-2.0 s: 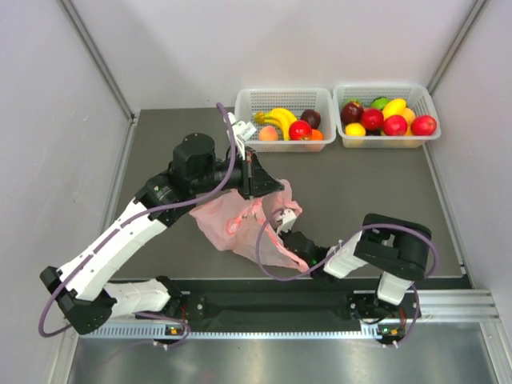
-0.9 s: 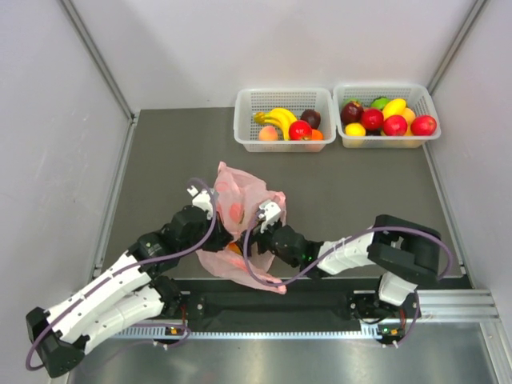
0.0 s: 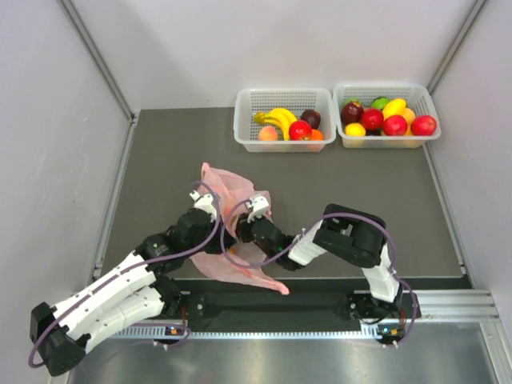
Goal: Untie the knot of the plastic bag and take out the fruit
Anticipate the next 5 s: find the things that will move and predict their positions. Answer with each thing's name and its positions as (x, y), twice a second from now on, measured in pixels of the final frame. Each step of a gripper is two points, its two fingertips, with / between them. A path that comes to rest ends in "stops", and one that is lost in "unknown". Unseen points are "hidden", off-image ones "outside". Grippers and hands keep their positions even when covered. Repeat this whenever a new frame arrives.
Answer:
pink plastic bag: (234, 230) (235, 228) (240, 224) (244, 218) (234, 209) (224, 205) (230, 209) (235, 214) (239, 217) (245, 221) (239, 222)
yellow pear: (236, 223) (246, 232) (257, 251) (274, 255) (288, 232) (301, 172) (297, 104) stops
red-orange mango: (229, 246) (228, 246) hidden (225, 230) (217, 224) (202, 220) (204, 221) (206, 222) (209, 225) (217, 230) hidden
robot's left gripper: (234, 241)/(234, 241) (231, 236)/(231, 236) (231, 212)/(231, 212) (223, 205)/(223, 205) (182, 196)/(182, 196) (184, 198)/(184, 198) (200, 201)/(200, 201) (213, 201)/(213, 201) (216, 197)/(216, 197) (234, 200)/(246, 202) (205, 192)/(231, 189)
robot's right gripper: (234, 221)/(239, 219) (245, 235)/(250, 231) (266, 258)/(269, 252) (282, 265)/(285, 258) (295, 244)/(300, 238) (311, 180)/(318, 179) (298, 110)/(305, 109) (289, 113)/(311, 111) (302, 114)/(331, 110) (287, 221)/(289, 218) (250, 257)/(250, 256)

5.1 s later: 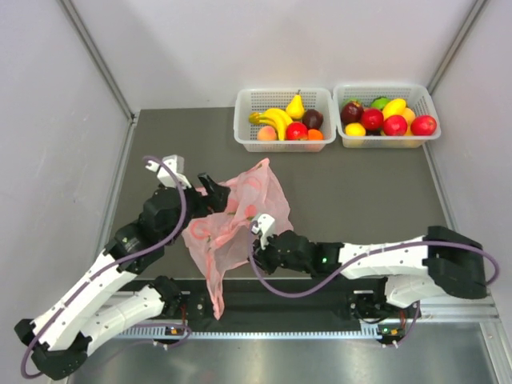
pink plastic bag: (238, 222) (239, 221) (242, 220) (249, 216) (254, 210) (248, 214) (243, 216) (242, 216) (240, 216) (241, 215) (247, 207)
red-orange mango: hidden hidden hidden hidden hidden hidden (253, 214) (250, 214) hidden (258, 223) (273, 213)
robot's left gripper: (201, 193)/(227, 188) (181, 236)/(208, 224) (201, 226)/(203, 225) (222, 217)/(222, 217) (235, 219)/(235, 219) (231, 234)/(231, 234) (222, 233)/(222, 233) (228, 235)/(228, 235) (228, 234)/(228, 234) (224, 228)/(224, 228) (218, 216)/(218, 216)
robot's right gripper: (248, 257)/(248, 257) (235, 244)/(240, 240) (233, 241)/(238, 236) (230, 244)/(248, 231) (237, 237)/(262, 226) (246, 231)/(272, 224) (245, 228)/(269, 215) (242, 223)/(263, 206) (242, 222)/(257, 207) (247, 224)/(261, 212) (265, 247)/(275, 232)

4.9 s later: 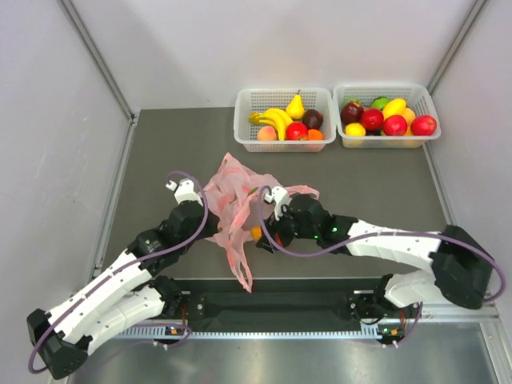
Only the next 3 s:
pink plastic bag: (244, 208) (252, 206) (260, 204) (262, 205) (262, 205) (258, 205) (256, 205)
red-orange mango: (266, 236) (287, 157) (300, 115) (310, 119) stops
robot's left gripper: (217, 218)/(217, 218) (223, 214)/(223, 214) (232, 214)/(232, 214) (235, 214)/(235, 214) (222, 210)/(242, 211) (209, 208)/(235, 209) (202, 212)/(225, 216)
robot's right gripper: (258, 243)/(269, 229) (286, 186)/(303, 174) (283, 106)/(302, 103) (300, 101)/(318, 101) (305, 111)/(331, 110) (340, 164)/(368, 155) (377, 229)/(403, 209)

